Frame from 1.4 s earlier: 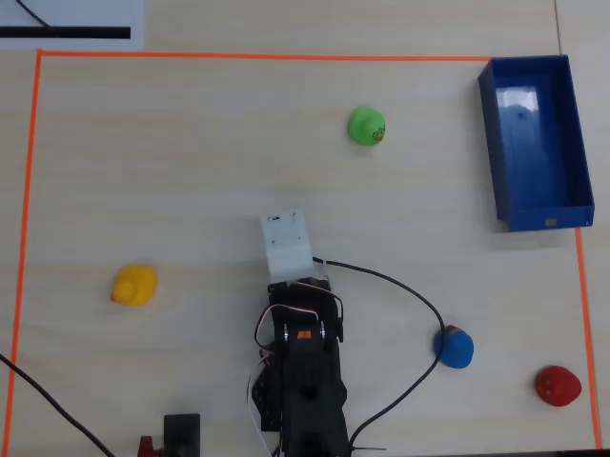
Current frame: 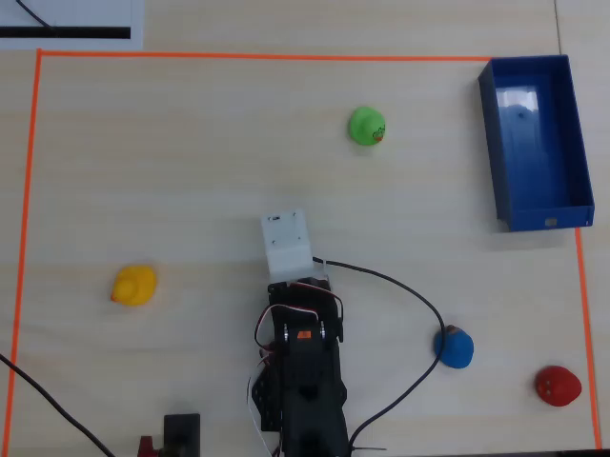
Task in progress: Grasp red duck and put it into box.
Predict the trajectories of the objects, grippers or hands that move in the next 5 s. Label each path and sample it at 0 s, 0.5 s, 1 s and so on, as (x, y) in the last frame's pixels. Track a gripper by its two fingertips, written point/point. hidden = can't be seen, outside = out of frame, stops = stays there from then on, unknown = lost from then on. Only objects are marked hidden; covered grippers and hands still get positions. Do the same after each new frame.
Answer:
gripper: (299, 283)/(290, 284) (299, 283)/(290, 284) (299, 283)/(290, 284) (303, 283)/(293, 284) (323, 259)/(309, 258) (424, 219)/(424, 219) (558, 325)/(558, 325) (601, 426)/(596, 407) (568, 431)/(554, 383) (554, 418)/(540, 374) (556, 409)/(546, 379)

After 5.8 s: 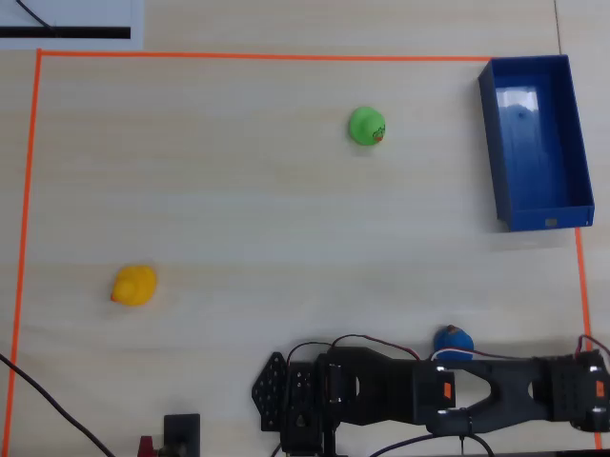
red duck: hidden (591, 255) (565, 153) (570, 133) (561, 138) (530, 152) stops
gripper: (581, 387)/(579, 380) (578, 259)/(575, 252) (556, 165)/(552, 159) (576, 139)/(571, 134) (561, 154)/(555, 147) (552, 164)/(541, 149) (517, 174)/(517, 174) (351, 273)/(351, 273) (312, 288)/(312, 288) (304, 282)/(304, 282) (300, 284)/(300, 284)

